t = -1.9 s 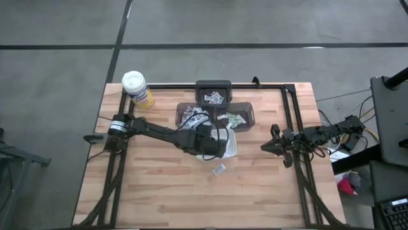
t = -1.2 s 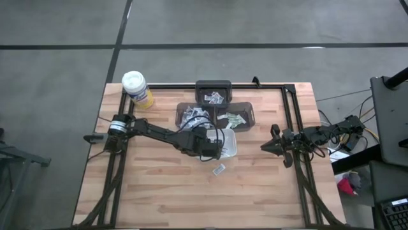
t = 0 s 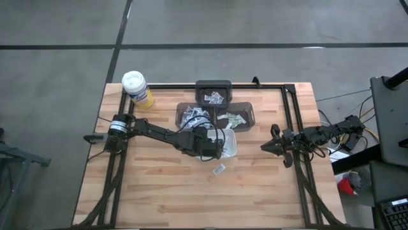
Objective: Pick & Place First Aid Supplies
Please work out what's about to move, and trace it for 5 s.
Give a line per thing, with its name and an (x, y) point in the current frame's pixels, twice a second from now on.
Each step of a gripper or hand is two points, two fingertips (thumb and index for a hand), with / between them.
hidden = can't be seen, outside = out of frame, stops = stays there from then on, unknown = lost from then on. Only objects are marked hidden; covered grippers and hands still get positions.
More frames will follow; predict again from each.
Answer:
robot's left gripper: (209, 141)/(209, 141) (207, 141)/(212, 142) (217, 140)/(222, 142) (220, 158)/(224, 161) (217, 171)/(221, 175) (215, 175)/(218, 180) (218, 158)/(221, 164) (209, 151)/(212, 157) (181, 142)/(183, 147) (169, 140)/(170, 145) (164, 139)/(165, 144)
robot's right gripper: (261, 149)/(261, 147) (261, 149)/(261, 147) (261, 149)/(261, 147) (261, 149)/(261, 147) (261, 149)/(261, 147) (261, 149)/(261, 147) (261, 149)/(261, 147) (263, 147)/(262, 146) (267, 144)/(266, 142) (260, 148)/(259, 146) (242, 161)/(241, 159)

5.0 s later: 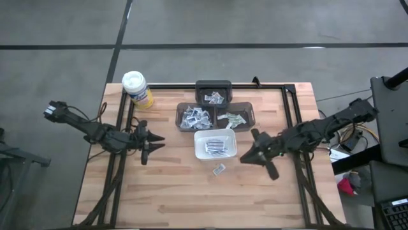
robot's left gripper: (164, 139)/(165, 144) (162, 141)/(163, 146) (161, 140)/(161, 146) (160, 148)/(158, 153) (161, 150)/(160, 156) (162, 151)/(160, 156) (162, 151)/(160, 156) (161, 154)/(160, 159) (156, 160)/(153, 165) (152, 164)/(148, 169) (152, 165)/(147, 170)
robot's right gripper: (242, 161)/(241, 159) (221, 174)/(221, 172) (209, 179)/(209, 177) (214, 179)/(214, 178) (220, 181)/(222, 179) (219, 182)/(224, 179) (220, 186)/(225, 185) (217, 182)/(222, 182) (215, 184)/(220, 184) (213, 182)/(217, 184) (211, 175)/(215, 177)

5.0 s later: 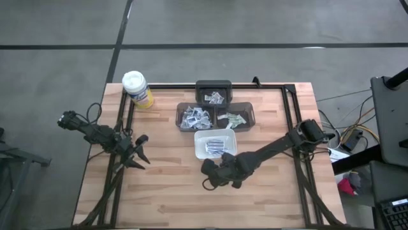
robot's right gripper: (211, 175)/(215, 177) (215, 173)/(218, 174) (213, 173)/(216, 175) (214, 171)/(216, 173) (215, 172)/(218, 174) (215, 177)/(217, 179) (220, 188)/(222, 189) (221, 191)/(223, 192) (221, 191)/(222, 192) (222, 193)/(222, 193) (222, 199)/(222, 199)

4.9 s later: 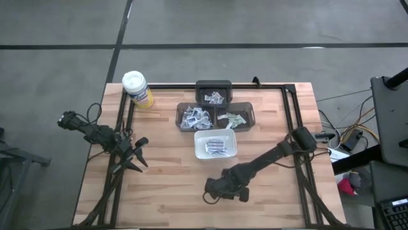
small white sachet: hidden (214, 185) (200, 160) (200, 129) (207, 109) hidden hidden hidden (218, 96) stops
human hand: outside outside outside outside outside outside outside (245, 228)/(250, 223) (241, 226)/(242, 216) (240, 223)/(241, 213) (240, 222)/(240, 212)
robot's left gripper: (149, 169)/(145, 173) (149, 169)/(145, 173) (149, 169)/(145, 173) (149, 169)/(145, 173) (155, 158)/(153, 164) (157, 154)/(155, 159) (157, 153)/(155, 158) (158, 149)/(157, 155) stops
robot's right gripper: (222, 197)/(222, 197) (215, 199)/(215, 199) (199, 169)/(199, 169) (198, 136)/(198, 136) (211, 108)/(211, 108) (226, 83)/(226, 83) (230, 77)/(230, 77) (222, 82)/(222, 82) (220, 90)/(220, 90) stops

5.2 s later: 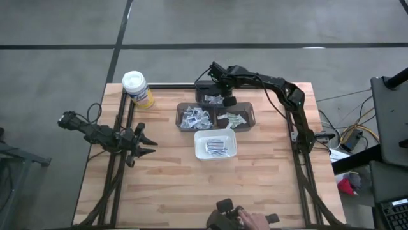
human hand: (240, 222)/(239, 211) (242, 229)/(243, 223) outside outside outside outside outside outside outside outside outside
robot's left gripper: (159, 147)/(157, 152) (159, 147)/(158, 152) (159, 147)/(158, 152) (159, 144)/(158, 149) (160, 140)/(159, 145) stops
robot's right gripper: (221, 93)/(221, 92) (217, 86)/(217, 83) (227, 98)/(227, 97) (240, 118)/(240, 117) (252, 130)/(252, 128) (252, 129)/(251, 128) (260, 129)/(259, 127) stops

